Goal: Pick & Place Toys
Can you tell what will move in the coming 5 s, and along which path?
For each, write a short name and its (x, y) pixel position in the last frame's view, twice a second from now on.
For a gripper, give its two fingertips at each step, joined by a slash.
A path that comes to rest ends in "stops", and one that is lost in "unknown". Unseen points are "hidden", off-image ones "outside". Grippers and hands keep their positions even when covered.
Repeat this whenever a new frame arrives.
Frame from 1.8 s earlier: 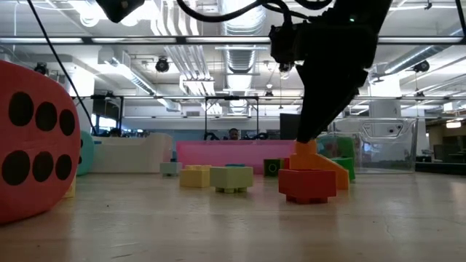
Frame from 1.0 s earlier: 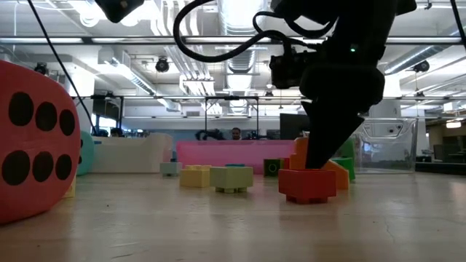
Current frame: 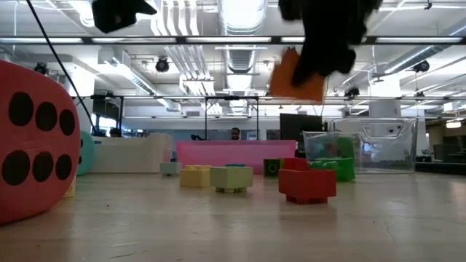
orange toy block: (298, 78) hidden hidden hidden hidden hidden hidden hidden hidden (159, 74) (140, 111)
robot's left gripper: (159, 16)/outside outside outside outside outside outside outside outside outside (156, 84)/(156, 84) (142, 118)/(142, 118)
robot's right gripper: (294, 87)/(297, 94) outside/(283, 2) outside outside outside outside outside outside outside outside outside

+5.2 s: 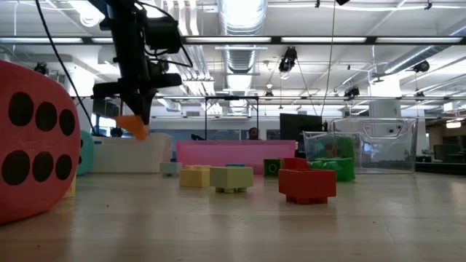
orange toy block: (133, 126) (131, 130) (129, 133) (128, 136) (128, 137) (127, 139) (123, 144) (122, 148) (125, 150) (129, 151) (131, 151)
robot's left gripper: (146, 125)/(146, 125) (147, 140)/(147, 140) (147, 139)/(147, 139) (142, 139)/(142, 139) (144, 140)/(144, 140) (145, 141)/(145, 141) (131, 153)/(131, 153) (136, 153)/(136, 153) (136, 153)/(138, 153) (130, 153)/(146, 152) (131, 144)/(152, 142)

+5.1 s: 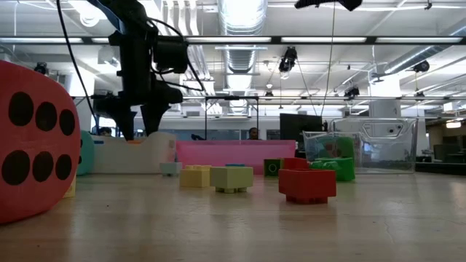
robot's left gripper: (131, 143)/(152, 141) (135, 121)/(155, 117) (163, 65)/(179, 45) (168, 48)/(182, 22) (167, 45)/(180, 18) (167, 46)/(181, 18) (167, 45)/(180, 18) (168, 43)/(179, 14) outside outside outside
robot's right gripper: outside/(295, 7) (311, 41)/(337, 63) (319, 115)/(348, 117) (321, 148)/(347, 146) (319, 168)/(347, 166) (320, 173)/(340, 173) (331, 177)/(343, 177) (317, 92)/(323, 103) outside outside outside

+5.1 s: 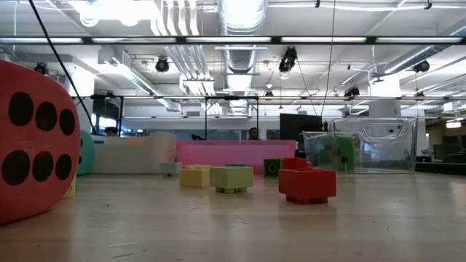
green toy block: hidden hidden hidden hidden hidden hidden hidden (127, 104) (121, 133) (119, 140) (118, 142)
robot's left gripper: outside outside outside outside outside outside outside (140, 100)/(140, 100) (134, 136)/(134, 136) (132, 140)/(132, 140) (130, 140)/(130, 140)
robot's right gripper: outside outside outside outside outside outside outside outside/(298, 8) outside/(315, 16) stops

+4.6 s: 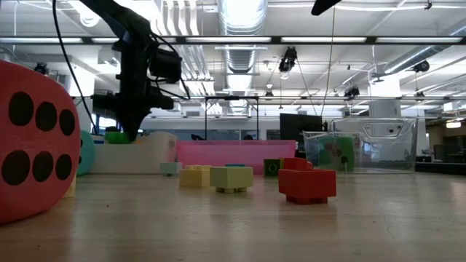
large red foam die: (16, 142) (16, 142) (16, 142) (16, 142) (16, 142) (16, 142) (16, 142) (16, 142) (16, 142) (11, 140) (7, 139)
robot's left gripper: (131, 140)/(131, 140) (130, 140)/(131, 140) (123, 140)/(134, 140) (111, 138)/(131, 137) (122, 111)/(140, 107) (107, 67)/(97, 22) (61, 31)/outside (29, 62)/outside (46, 86)/outside (14, 131)/outside outside
robot's right gripper: outside/(315, 15) outside/(314, 15) outside/(313, 15) outside/(313, 15) outside/(312, 15) outside/(319, 17) outside/(366, 11) outside outside outside outside

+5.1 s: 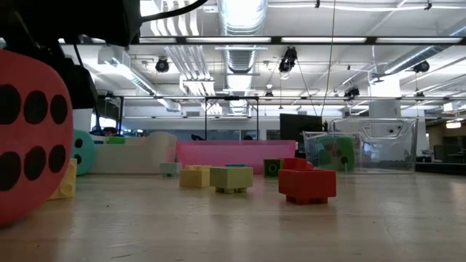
large red foam die: (6, 138) (40, 112) (155, 16) hidden hidden hidden hidden hidden hidden hidden (282, 7)
robot's left gripper: outside (23, 111)/outside outside outside outside outside outside outside outside outside outside

